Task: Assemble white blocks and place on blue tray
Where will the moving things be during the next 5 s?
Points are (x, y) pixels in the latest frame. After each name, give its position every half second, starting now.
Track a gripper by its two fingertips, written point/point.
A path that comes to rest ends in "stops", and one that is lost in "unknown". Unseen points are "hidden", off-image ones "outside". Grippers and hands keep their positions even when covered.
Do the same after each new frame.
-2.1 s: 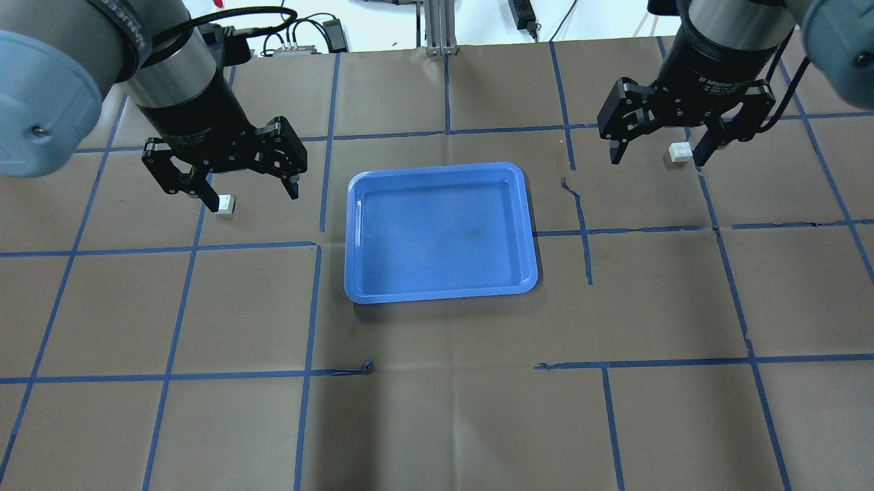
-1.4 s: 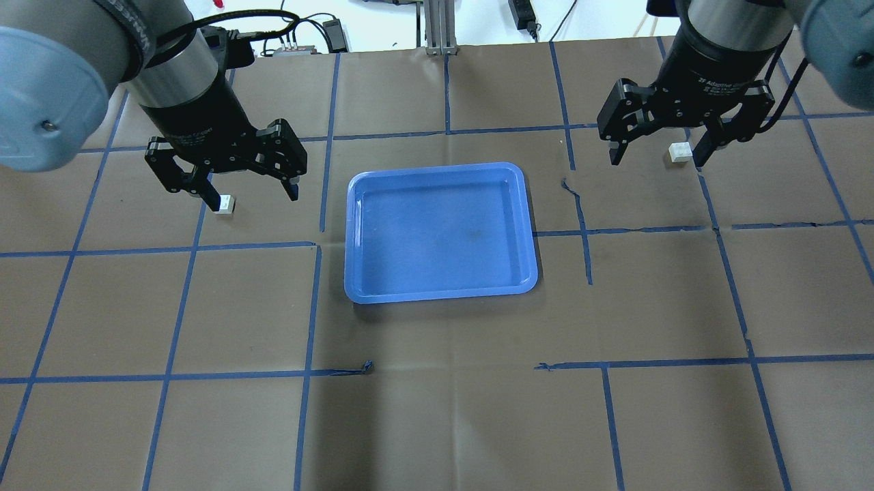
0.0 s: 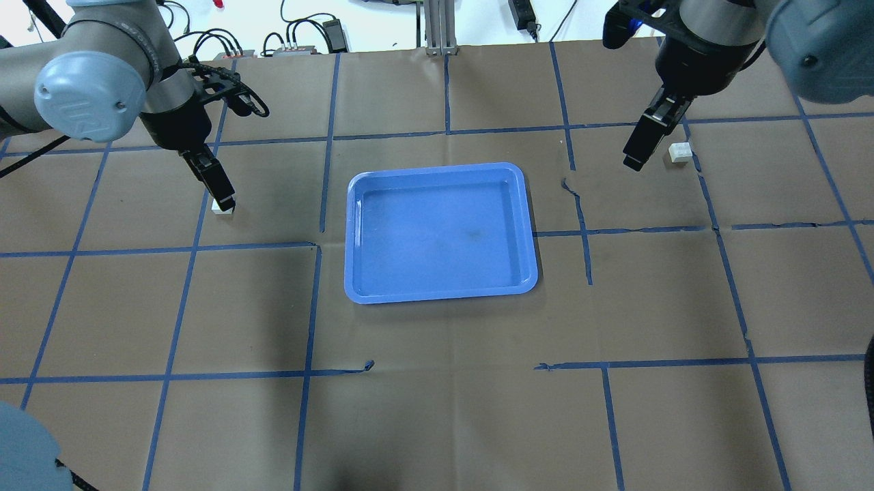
small white block: (224, 205) (224, 205) (224, 205) (224, 205) (224, 205) (223, 203) (223, 200) (268, 194) (342, 212) (393, 228) (411, 233)
robot's left gripper: (202, 174)/(227, 205) (217, 161)/(224, 199) (220, 166)/(218, 203) (222, 173)/(217, 209) (223, 185)/(216, 219) (223, 194)/(217, 218) (220, 193)/(216, 207) (274, 186)/(270, 201) (366, 210)/(365, 225) (418, 232)/(418, 248) (427, 235)/(427, 251)
robot's right gripper: (632, 165)/(667, 122) (702, 156)/(700, 105) (758, 144)/(734, 95) (764, 112)/(741, 67) (757, 117)/(740, 76) (731, 132)/(719, 93) (712, 147)/(702, 108) (694, 165)/(684, 128) (689, 172)/(679, 134) (688, 168)/(680, 133) (686, 164)/(679, 136)

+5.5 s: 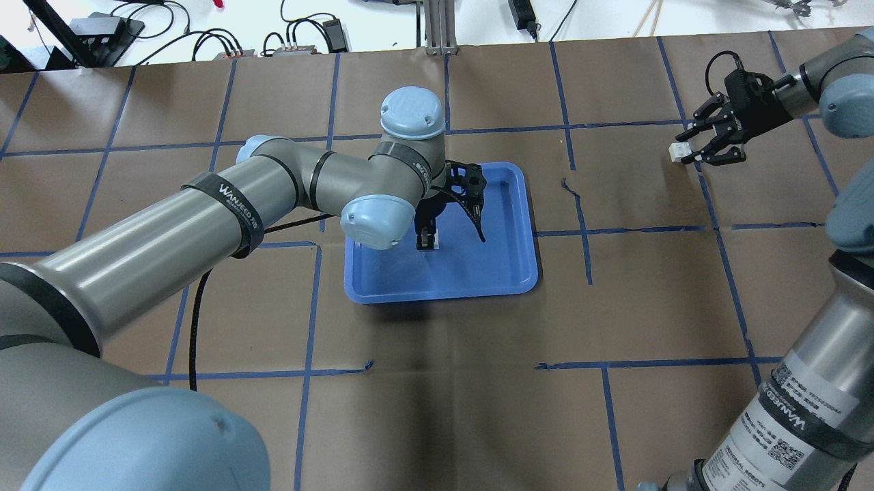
small white block: (680, 153) (683, 143) (689, 130) (685, 134) (639, 161) (573, 183) (509, 195) (474, 208) (462, 222) (452, 236) (451, 239)
robot's left gripper: (426, 230)/(426, 246) (425, 231)/(425, 248) (424, 223)/(424, 253) (409, 199)/(410, 235) (356, 192)/(365, 234) (312, 195)/(354, 234) (283, 203)/(348, 213) (260, 200)/(327, 199) (233, 199)/(299, 198) (223, 208)/(291, 209) (220, 189)/(286, 188)
robot's right gripper: (684, 160)/(679, 139) (688, 148)/(685, 133) (695, 136)/(691, 120) (693, 142)/(688, 125) (645, 172)/(639, 155) (577, 192)/(574, 175) (509, 205)/(509, 187) (467, 217)/(470, 200) (457, 233)/(459, 217) (452, 247)/(453, 231) (451, 248)/(453, 232)

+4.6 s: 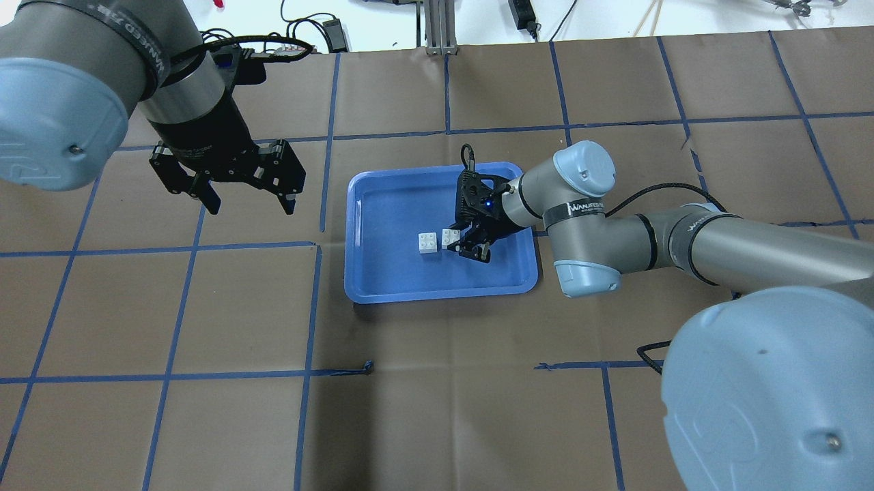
robot's left gripper: (221, 207)/(289, 207) (219, 185)/(285, 184) (201, 176)/(268, 174) (196, 175)/(264, 172) stops

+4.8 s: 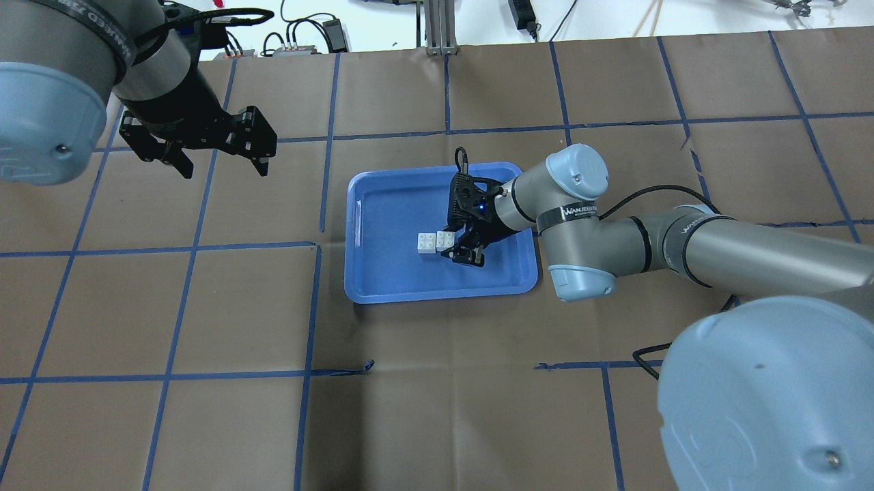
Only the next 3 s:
robot's right gripper: (445, 254)/(447, 232) (446, 259)/(450, 223) (455, 256)/(461, 213) (507, 247)/(521, 206) (567, 207)/(606, 175) (614, 168)/(681, 161) (619, 158)/(693, 164)

